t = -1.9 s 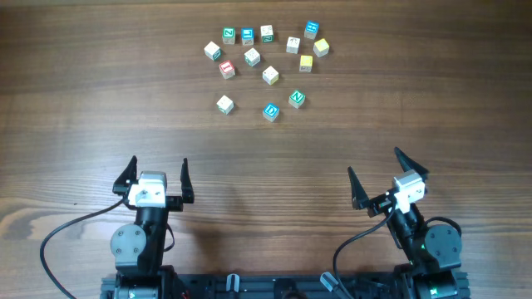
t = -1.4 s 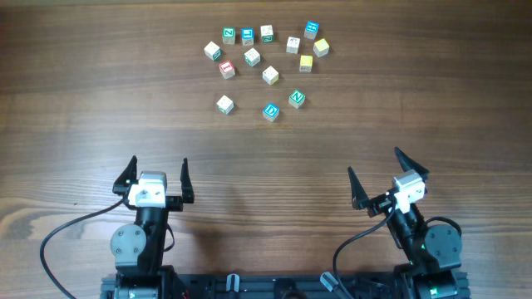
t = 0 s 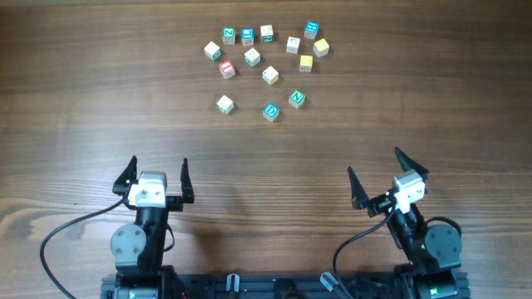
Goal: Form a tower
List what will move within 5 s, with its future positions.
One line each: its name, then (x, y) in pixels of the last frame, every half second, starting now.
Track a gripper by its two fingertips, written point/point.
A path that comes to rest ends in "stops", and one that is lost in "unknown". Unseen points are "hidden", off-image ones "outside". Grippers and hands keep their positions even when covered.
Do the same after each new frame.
robot's left gripper: (137, 157)/(183, 160) (137, 157)/(183, 160) (137, 157)/(183, 160) (137, 157)/(183, 160) (137, 157)/(183, 160) (137, 157)/(183, 160) (143, 156)/(189, 160) (137, 97)/(185, 94) outside outside (223, 28)/(223, 28)

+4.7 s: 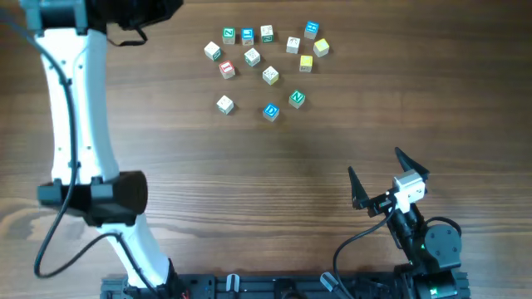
blue D letter block: (271, 112) (271, 112) (271, 112) (271, 112) (268, 114) (269, 132) (267, 136) stops
robot's left gripper: (183, 1)/(183, 1) (239, 60)/(241, 59) (239, 97)/(265, 96) (259, 115)/(285, 117) (266, 111)/(277, 113) (261, 132)/(273, 132) (264, 137)/(276, 137) (263, 136)/(275, 137) (250, 134)/(281, 137) (231, 87)/(268, 84) (208, 98)/(232, 91)

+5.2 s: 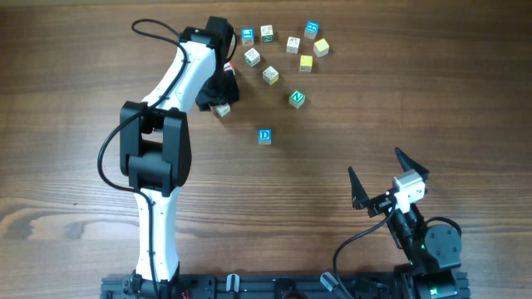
white picture block: (222, 107) (221, 107) (221, 107) (223, 107) (228, 106) (226, 107) (239, 118) (255, 124) hidden hidden (265, 134)
robot's left gripper: (212, 109)/(229, 104) (216, 108)/(227, 105) (212, 107)/(233, 101) (218, 105)/(232, 102) (228, 105)/(234, 104) (220, 101)/(227, 100) (237, 114)/(245, 114) (251, 124)/(257, 123) (262, 124)/(269, 124) (264, 126)/(271, 126) (263, 131)/(270, 131)

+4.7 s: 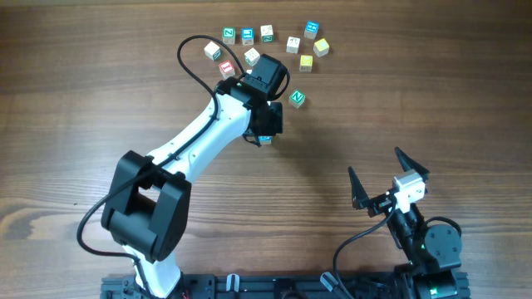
robot's left gripper: (263, 126)/(270, 126) (263, 130)/(270, 130) (262, 130)/(269, 130) (253, 129)/(283, 133) (258, 132)/(276, 135) (259, 132)/(275, 135) (260, 134)/(272, 136) (260, 134)/(273, 136) (257, 132)/(277, 135) (253, 138)/(276, 139) (253, 133)/(272, 134)

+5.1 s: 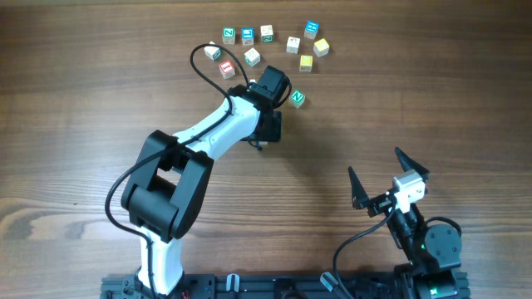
robot's left gripper: (256, 133)/(270, 133) (252, 136)/(271, 136) (250, 136)/(273, 136) (245, 137)/(276, 138) (209, 88)/(250, 81) (98, 107)/(133, 81) stops
robot's right gripper: (351, 167)/(393, 149) (351, 167)/(393, 149) (351, 167)/(393, 149) (351, 167)/(393, 149) (351, 167)/(393, 149) (351, 167)/(393, 149) (351, 167)/(393, 149) (351, 167)/(393, 149) (351, 167)/(393, 149) (351, 167)/(393, 149) (365, 156)/(407, 142)

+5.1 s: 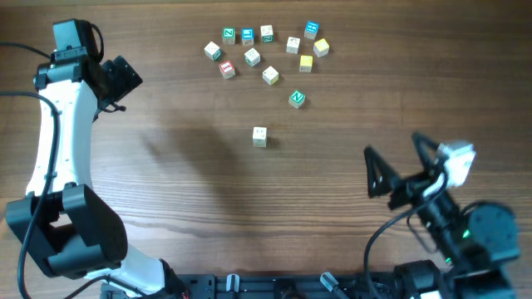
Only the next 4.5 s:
robot's right gripper: (367, 146)/(411, 132) (364, 124)/(386, 123) (342, 121)/(383, 128) (342, 92)/(378, 100) (335, 50)/(375, 54) (318, 60)/(355, 60) (290, 51)/(328, 51) (280, 96)/(315, 105) (289, 97)/(308, 103) (290, 92)/(307, 100)

